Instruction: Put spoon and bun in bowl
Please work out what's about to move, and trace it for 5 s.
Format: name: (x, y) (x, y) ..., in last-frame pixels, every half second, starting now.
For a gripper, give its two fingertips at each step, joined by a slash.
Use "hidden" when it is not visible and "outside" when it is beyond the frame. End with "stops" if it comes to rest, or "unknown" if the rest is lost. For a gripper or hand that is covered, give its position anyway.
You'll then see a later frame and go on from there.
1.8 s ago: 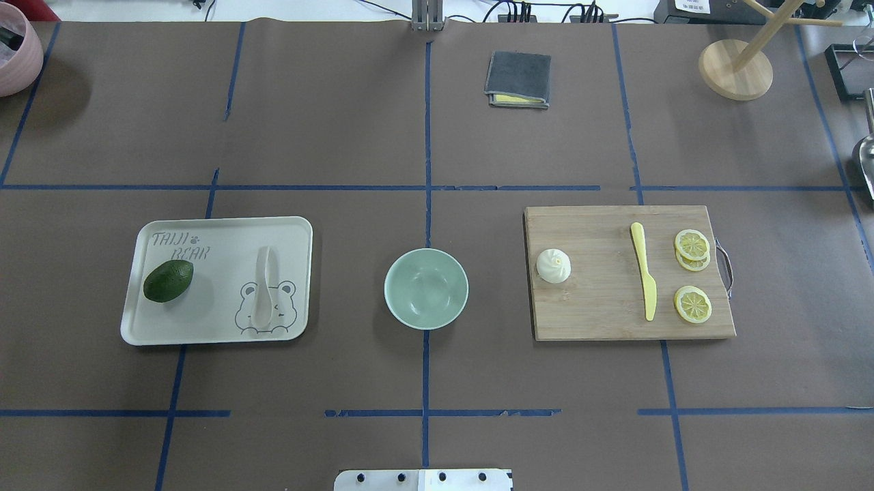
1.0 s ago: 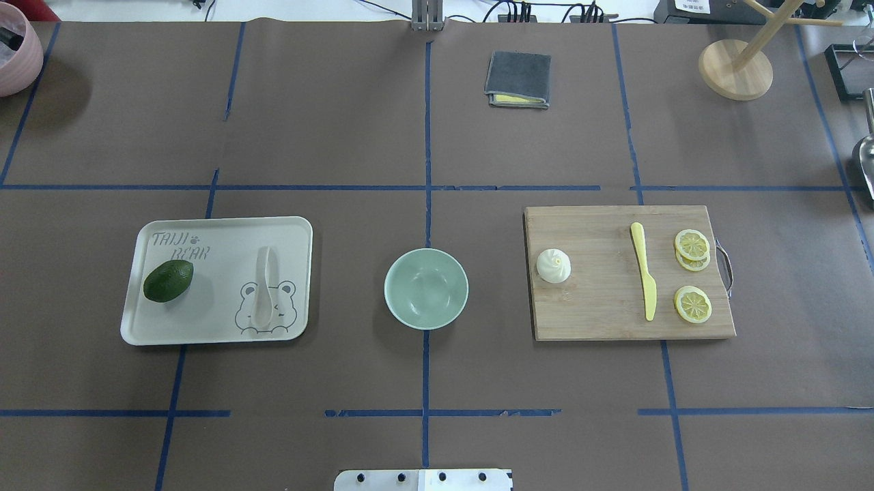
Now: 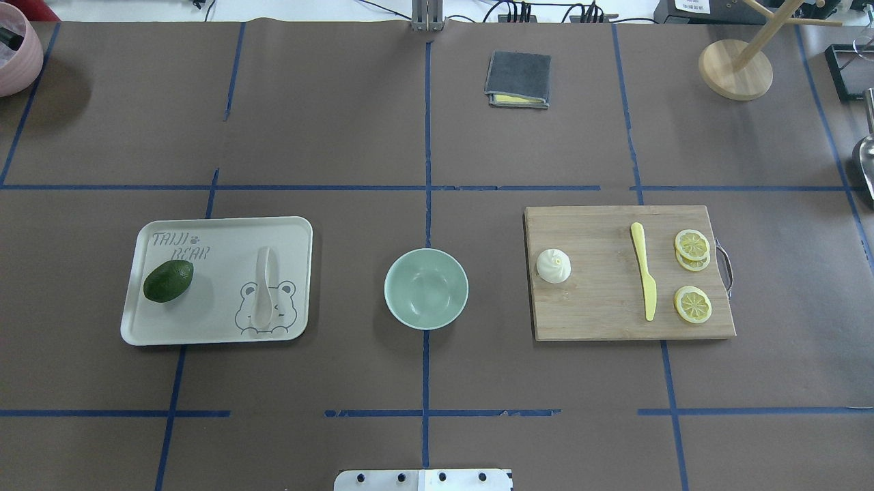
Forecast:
white ceramic spoon: (262, 291) (262, 291) (262, 291) (262, 291) (262, 291) (262, 291) (262, 291) (264, 289) (272, 283) (320, 276) (403, 271)
robot's left gripper: outside (3, 94)/(47, 119) (116, 164)/(162, 180) (176, 224)/(221, 226) (238, 262)/(269, 258) (246, 261)/(273, 258) (252, 268)/(279, 266) (260, 272)/(282, 270) (270, 270)/(273, 270) (312, 255)/(315, 254) (390, 244)/(392, 241)

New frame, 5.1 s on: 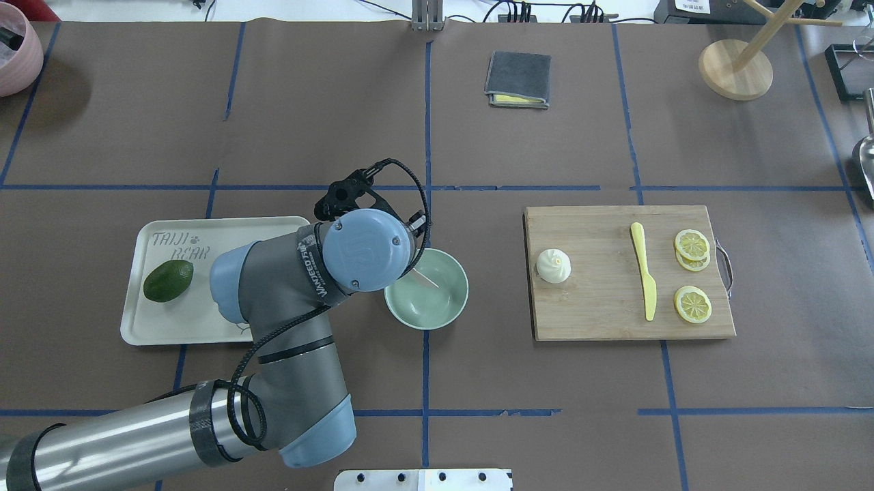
white steamed bun: (553, 266) (553, 266) (553, 266) (553, 266) (553, 266) (553, 266) (553, 266) (553, 266) (553, 266) (553, 266) (527, 274)
robot's left gripper: (397, 245)/(400, 243) (391, 260)/(412, 247) (335, 244)/(390, 235) (195, 142)/(251, 157) outside/(10, 122) outside outside stops
robot's right gripper: outside outside outside (825, 146)/(865, 126) (714, 143)/(759, 132) (605, 173)/(659, 162) (574, 214)/(627, 200) (547, 255)/(597, 239) (543, 267)/(585, 253) (551, 268)/(569, 262) (522, 264)/(528, 263)

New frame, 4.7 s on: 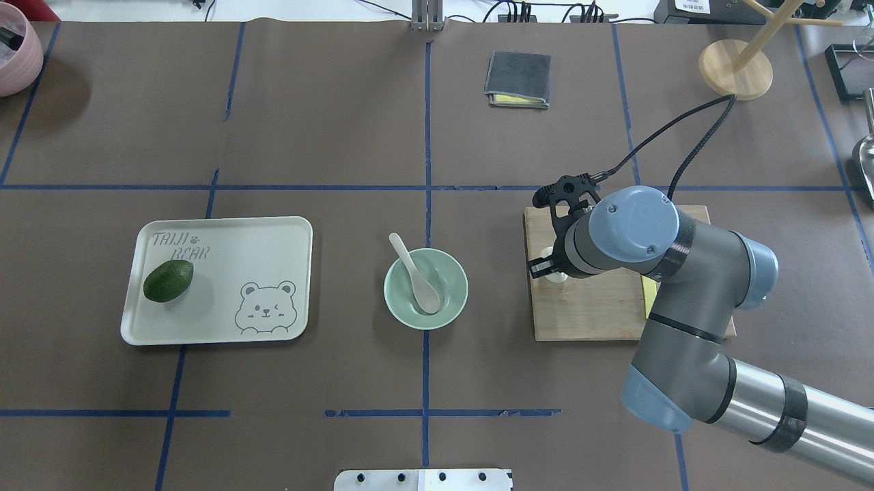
white steamed bun: (553, 266) (510, 279) (466, 292) (422, 305) stops
robot's right gripper: (552, 266)/(559, 263) (482, 266)/(488, 265) (421, 293)/(443, 291) (413, 279)/(469, 274) (499, 199)/(556, 187) (689, 127)/(741, 102) outside outside outside stops

